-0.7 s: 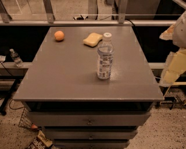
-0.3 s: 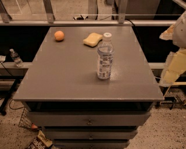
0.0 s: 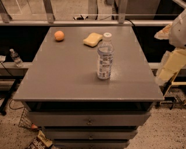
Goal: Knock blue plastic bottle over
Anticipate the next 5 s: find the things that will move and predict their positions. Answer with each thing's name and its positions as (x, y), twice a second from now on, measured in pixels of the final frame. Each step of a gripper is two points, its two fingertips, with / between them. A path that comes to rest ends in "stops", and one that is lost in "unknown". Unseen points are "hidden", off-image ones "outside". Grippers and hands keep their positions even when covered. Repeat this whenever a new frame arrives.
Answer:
robot gripper with yellow fingers: (155, 36)/(158, 83) (144, 35)/(147, 77) (132, 36)/(136, 74) (124, 39)/(128, 73) (115, 42)/(121, 73) (110, 42)/(115, 75) (105, 42)/(110, 73) (103, 44)/(106, 70) (101, 49)/(101, 65) (101, 48)/(102, 63) (99, 51)/(101, 66)

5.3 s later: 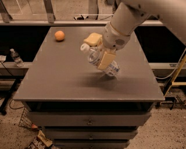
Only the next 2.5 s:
clear plastic bottle with blue label: (101, 61) (102, 68) (101, 71) stops
robot gripper with yellow fingers: (97, 54)/(99, 69) (100, 61)/(100, 76) (100, 64)/(100, 80) (100, 66)/(100, 81) stops

